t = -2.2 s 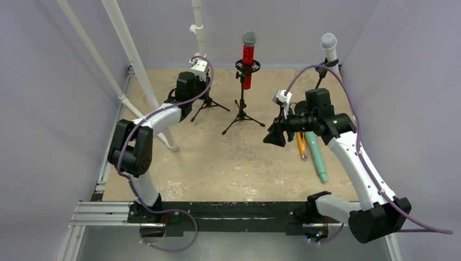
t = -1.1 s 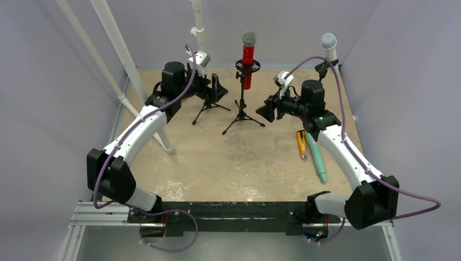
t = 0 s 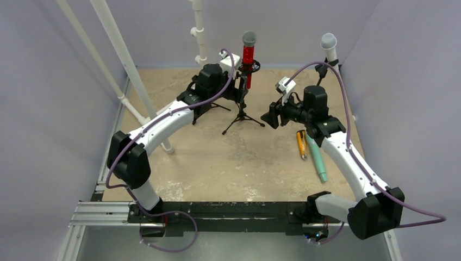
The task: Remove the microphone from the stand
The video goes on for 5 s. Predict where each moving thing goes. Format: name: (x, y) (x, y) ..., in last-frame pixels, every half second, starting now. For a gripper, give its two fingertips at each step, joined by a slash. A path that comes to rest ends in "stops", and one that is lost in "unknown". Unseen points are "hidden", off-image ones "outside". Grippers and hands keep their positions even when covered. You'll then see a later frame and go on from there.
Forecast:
red microphone: (249, 59) (249, 59) (249, 59) (251, 60) (258, 72) (261, 96) (260, 108) (261, 113) stops
black tripod stand with shock mount: (243, 97) (243, 97) (243, 97) (244, 98) (246, 108) (243, 131) (243, 139) stops
robot's left gripper: (231, 83)/(247, 91) (237, 82)/(250, 88) (241, 75)/(250, 81) (243, 74)/(250, 78) (249, 88)/(254, 93) (247, 109)/(250, 116) (246, 119)/(248, 126) (246, 123)/(247, 130) (246, 121)/(247, 130) (247, 114)/(250, 128) (249, 117)/(251, 125)
robot's right gripper: (261, 117)/(270, 108) (263, 120)/(271, 112) (263, 121)/(271, 113) (263, 122)/(272, 113) (265, 116)/(273, 107) (266, 108)/(278, 95) (258, 117)/(268, 102) (254, 114)/(258, 105) (254, 113)/(257, 107) stops

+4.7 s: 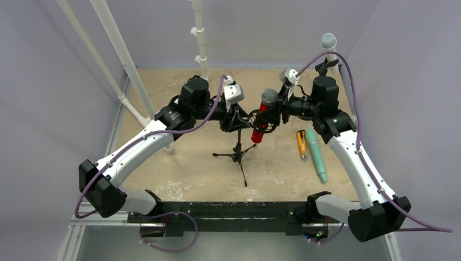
red microphone: (264, 115) (264, 114) (267, 107) (269, 100) (278, 88) (299, 82) (318, 115) (331, 140) (334, 151) stops
robot's right gripper: (257, 115)/(260, 108) (258, 114)/(261, 107) (258, 111)/(262, 104) (260, 101)/(264, 94) (269, 85)/(275, 77) (291, 75)/(300, 68) (311, 109)/(321, 106) (328, 128)/(337, 127) (329, 144)/(337, 144) (324, 149)/(331, 149) (323, 147)/(331, 147)

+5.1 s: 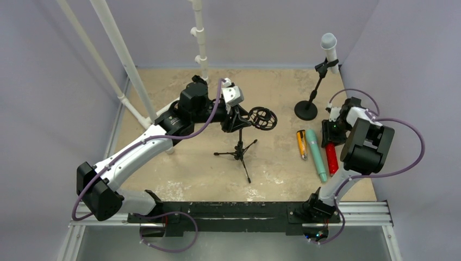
black tripod stand with shock mount: (246, 138) (246, 138) (246, 138) (246, 138) (246, 132) (250, 126) (251, 123) (254, 120) (255, 118) (256, 94) (254, 88)
robot's left gripper: (248, 115)/(250, 122) (248, 115)/(250, 122) (247, 115)/(250, 123) (249, 114)/(251, 122) (248, 103)/(251, 110) (251, 87)/(253, 94) (251, 82)/(253, 89) (253, 79)/(254, 85) (247, 74)/(251, 83) (227, 74)/(240, 91) (236, 86)/(246, 99)
robot's right gripper: (323, 146)/(331, 146) (319, 143)/(333, 143) (325, 125)/(344, 124) (292, 130)/(304, 119) (273, 145)/(277, 132) (255, 144)/(255, 130) (249, 146)/(247, 131) (243, 147)/(241, 139) (243, 144)/(243, 141) (242, 119)/(243, 116) (241, 112)/(242, 110)

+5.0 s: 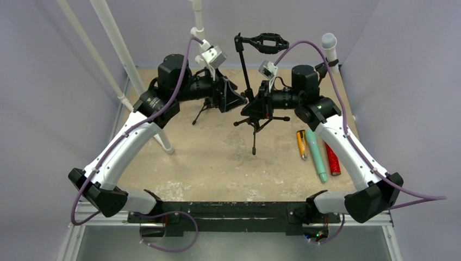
black tripod stand with shock mount: (254, 88) (255, 87) (260, 93) (260, 95) (260, 98) (261, 98) (262, 99) stops
robot's left gripper: (238, 87)/(247, 100) (246, 95)/(248, 98) (252, 104)/(256, 105) (239, 93)/(250, 106) (247, 98)/(253, 110) (252, 106)/(254, 108) (253, 108)/(258, 114) (246, 96)/(256, 114) (254, 102)/(259, 117) (257, 108)/(258, 112) (248, 102)/(255, 111)
robot's right gripper: (241, 112)/(242, 110) (243, 112)/(244, 109) (249, 116)/(251, 113) (248, 118)/(250, 116) (249, 122)/(250, 120) (249, 122)/(250, 119) (252, 121)/(253, 119) stops

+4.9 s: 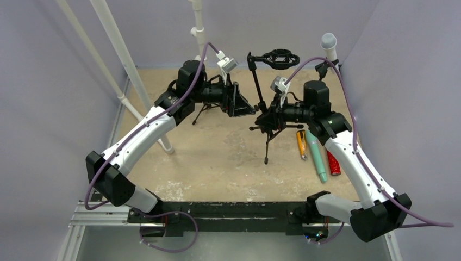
black tripod stand with shock mount: (266, 99) (264, 99) (264, 102) (265, 103) (266, 103) (265, 113) (266, 122) (266, 125) (267, 134) (267, 129) (266, 121)
robot's left gripper: (249, 102)/(256, 111) (252, 103)/(261, 122) (255, 103)/(259, 114) (258, 109)/(260, 113) (243, 97)/(251, 107) (223, 65)/(235, 90) (244, 78)/(246, 107) (247, 84)/(247, 111) (248, 109)/(244, 133) (242, 104)/(244, 131) (252, 113)/(259, 127)
robot's right gripper: (255, 121)/(256, 119) (256, 121)/(257, 119) (256, 122)/(257, 120) (257, 123)/(258, 121) (259, 123)/(260, 121) (258, 134)/(259, 131) (258, 143)/(258, 140) (258, 145)/(258, 142) (259, 143)/(259, 140) (261, 136)/(262, 133) (259, 126)/(260, 123)

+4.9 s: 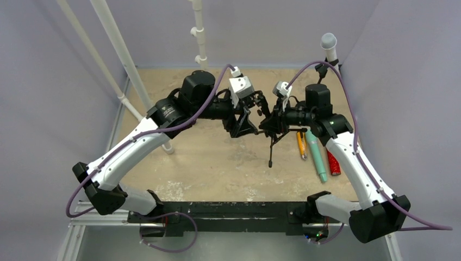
black tripod stand with shock mount: (266, 121) (268, 120) (269, 119) (267, 119) (259, 117) (252, 93) (253, 90) (247, 90) stops
robot's left gripper: (251, 113)/(257, 129) (259, 111)/(267, 119) (265, 108)/(271, 112) (269, 110)/(271, 111) (258, 108)/(261, 109) (250, 86)/(253, 89) (255, 85)/(258, 87) (250, 85)/(253, 87) (243, 81)/(257, 92) (231, 61)/(248, 75) (219, 84)/(235, 99)
robot's right gripper: (259, 126)/(260, 123) (259, 125)/(260, 123) (258, 127)/(259, 125) (258, 127)/(259, 124) (257, 131)/(263, 118) (259, 136)/(268, 119) (263, 143)/(272, 125) (269, 138)/(282, 123) (284, 124)/(304, 114) (291, 119)/(314, 112) (296, 101)/(319, 100)

